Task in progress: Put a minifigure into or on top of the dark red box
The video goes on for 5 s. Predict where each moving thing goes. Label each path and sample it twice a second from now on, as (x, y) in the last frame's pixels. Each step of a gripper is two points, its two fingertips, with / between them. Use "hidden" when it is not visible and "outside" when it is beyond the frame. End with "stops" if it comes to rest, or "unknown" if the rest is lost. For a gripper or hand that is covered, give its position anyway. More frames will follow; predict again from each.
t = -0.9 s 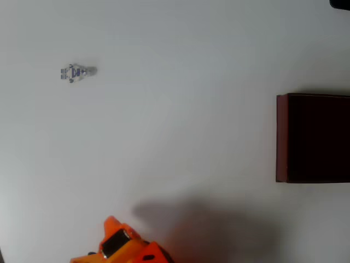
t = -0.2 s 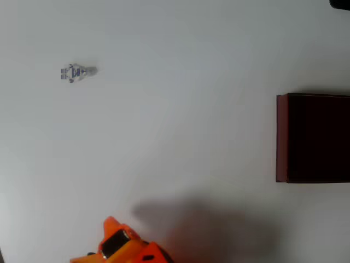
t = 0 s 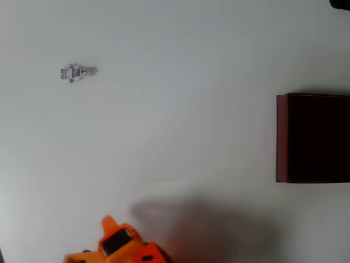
white and blue minifigure: (75, 72) (75, 72) (75, 72) hidden hidden hidden hidden hidden hidden hidden (272, 145)
gripper: (110, 220)/(109, 219) (97, 194)/(94, 179) (50, 136)/(48, 120) (44, 91)/(43, 75) (71, 82)/(70, 67) (70, 74)/(69, 58) (75, 76)/(75, 61) (80, 83)/(79, 69) (83, 87)/(83, 82) (92, 91)/(92, 86) (255, 143)/(259, 138)

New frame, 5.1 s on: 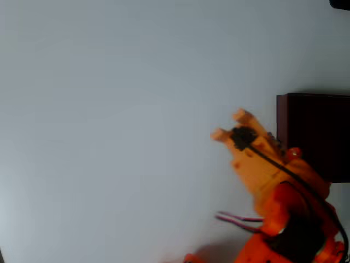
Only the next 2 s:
white and blue minifigure: (272, 145) hidden hidden (316, 139) (316, 139)
gripper: (276, 158)/(281, 154) (308, 142)/(313, 139) (321, 150)/(330, 144) (222, 165)/(228, 156) (127, 207)/(127, 207)

